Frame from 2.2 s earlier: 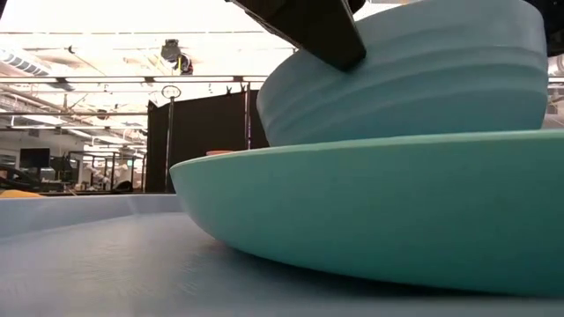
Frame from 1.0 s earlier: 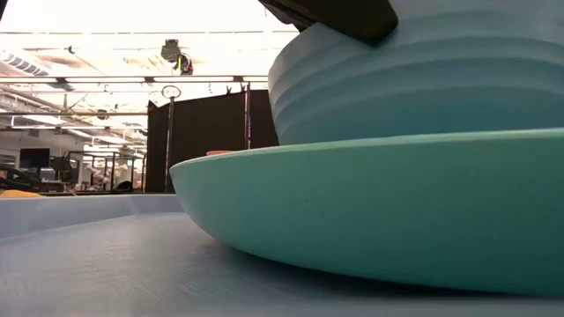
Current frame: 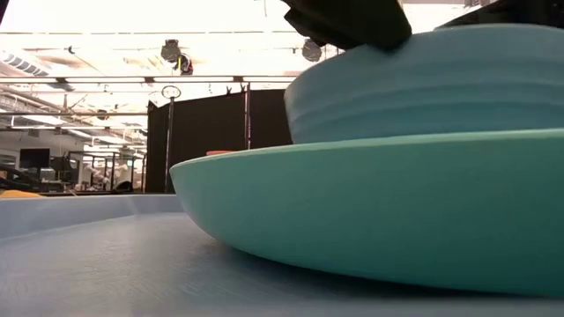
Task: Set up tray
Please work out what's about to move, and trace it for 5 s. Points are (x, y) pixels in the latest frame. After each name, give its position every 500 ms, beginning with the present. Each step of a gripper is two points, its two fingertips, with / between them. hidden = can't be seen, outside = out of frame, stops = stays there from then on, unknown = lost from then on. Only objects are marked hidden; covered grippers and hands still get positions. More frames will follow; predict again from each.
robot's left gripper: (404, 59)/(398, 42) outside outside (247, 13)/(242, 7) outside outside outside (115, 5)/outside (117, 14)/outside (135, 33)/(122, 20) (149, 44)/(140, 32)
robot's right gripper: (430, 48)/(417, 59) (430, 47)/(417, 59) (433, 43)/(419, 56) (434, 45)/(419, 58) (431, 38)/(417, 51) (398, 54)/(388, 64) (343, 64)/(340, 69) (306, 101)/(304, 103) (268, 114)/(268, 114) (244, 126)/(244, 125) (234, 136)/(234, 134)

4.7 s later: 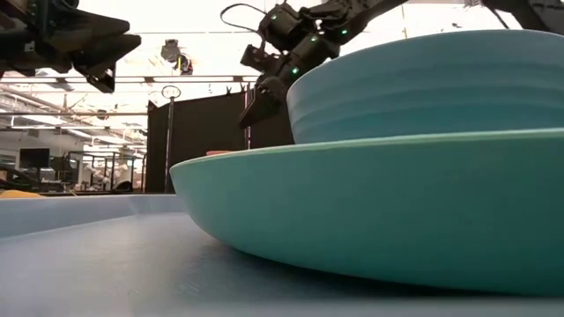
coral red cup: (226, 178) (226, 178) (226, 178) (226, 178) (226, 178) (226, 178) (226, 178) (229, 177) (232, 175) (246, 139) (288, 111)
robot's left gripper: (142, 39)/(131, 26) (151, 45)/(143, 34) (150, 43)/(142, 31) (150, 43)/(142, 31) (150, 43)/(142, 32) (150, 43)/(142, 32) (150, 43)/(142, 32) (150, 43)/(142, 32) (154, 50)/(146, 39) stops
robot's right gripper: (241, 134)/(241, 132) (234, 141)/(233, 139) (240, 149)/(240, 147) (238, 152)/(238, 150) (236, 152)/(236, 150) (236, 151)/(236, 150) (240, 154)/(241, 153) (239, 172)/(239, 170) (238, 166)/(238, 166) (248, 126)/(248, 126) (292, 99)/(292, 99)

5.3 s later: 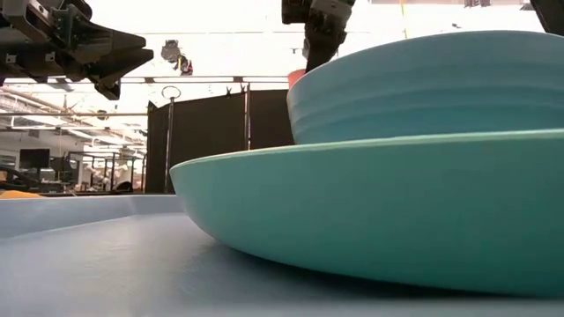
robot's left gripper: (154, 52)/(146, 41) (154, 55)/(146, 44) (154, 55)/(147, 44) (154, 58)/(147, 46) (154, 61)/(147, 49) (154, 62)/(147, 50) (154, 62)/(147, 50) (154, 66)/(147, 54) stops
robot's right gripper: (310, 89)/(310, 89) (353, 92)/(353, 92) (406, 101)/(406, 101) (447, 104)/(447, 104) (477, 117)/(477, 117) (485, 132)/(485, 132) (487, 145)/(487, 145) (496, 146)/(491, 148) (493, 140)/(481, 146) (482, 95)/(469, 106) (437, 10)/(423, 27)

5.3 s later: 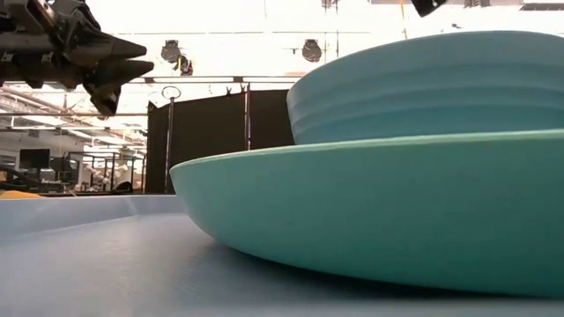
robot's left gripper: (154, 63)/(147, 49) (154, 47)/(147, 30) (176, 56)/(178, 43) (143, 65)/(144, 48) (38, 109)/(40, 100) outside outside outside outside outside outside
robot's right gripper: outside outside outside/(342, 6) (355, 11)/(346, 17) outside/(337, 1) outside/(332, 4) outside outside outside outside outside

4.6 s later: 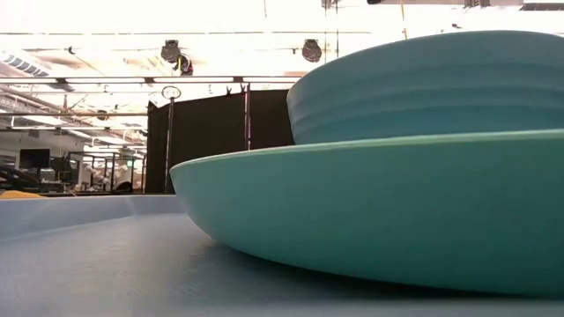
yellow cloth napkin: (18, 199) (18, 199) (18, 199) (18, 199) (18, 199) (18, 199) (18, 199) (18, 199) (13, 198) (11, 198) (24, 184)

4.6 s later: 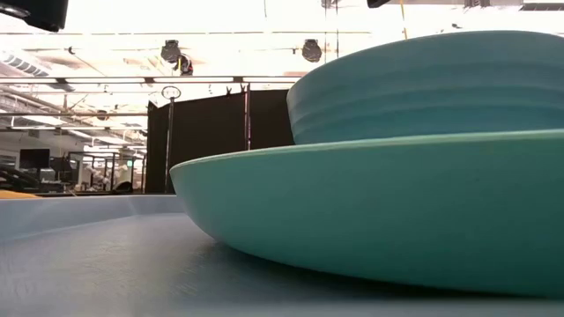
yellow cloth napkin: (11, 198) (27, 181) (43, 163) (60, 146) (63, 179) (65, 211) (68, 215) (70, 218) (72, 223) (74, 228) (93, 216)
light blue tray: (264, 257) (264, 257) (264, 257) (264, 257) (264, 257) (264, 257) (264, 257) (264, 257) (264, 257) (264, 257) (276, 255)
robot's left gripper: outside outside (59, 105)/(58, 104) (73, 96)/(72, 95) (23, 59)/(21, 57) (42, 155)/(4, 137) (46, 28)/outside (116, 125)/(113, 122) (102, 183)/(102, 183) (108, 237)/(108, 238) (149, 234)/(149, 234)

